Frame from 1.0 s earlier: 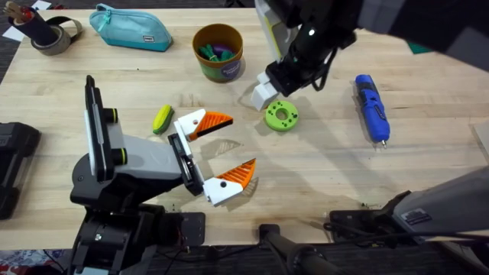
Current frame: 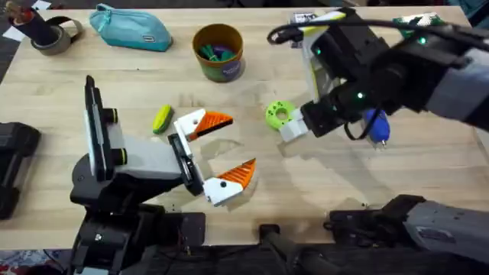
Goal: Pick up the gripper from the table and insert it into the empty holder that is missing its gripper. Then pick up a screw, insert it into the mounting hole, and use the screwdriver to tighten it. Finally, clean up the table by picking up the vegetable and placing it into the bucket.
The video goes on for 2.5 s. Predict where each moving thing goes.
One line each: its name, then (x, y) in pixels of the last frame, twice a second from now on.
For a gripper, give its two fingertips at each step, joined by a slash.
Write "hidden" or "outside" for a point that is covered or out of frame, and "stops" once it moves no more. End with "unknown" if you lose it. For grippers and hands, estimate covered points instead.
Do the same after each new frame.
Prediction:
right gripper: (286, 140)/(281, 128) (283, 132)/(279, 121) (283, 127)/(280, 117) (286, 125)/(282, 115) (289, 123)/(285, 113) (291, 121)/(287, 112)

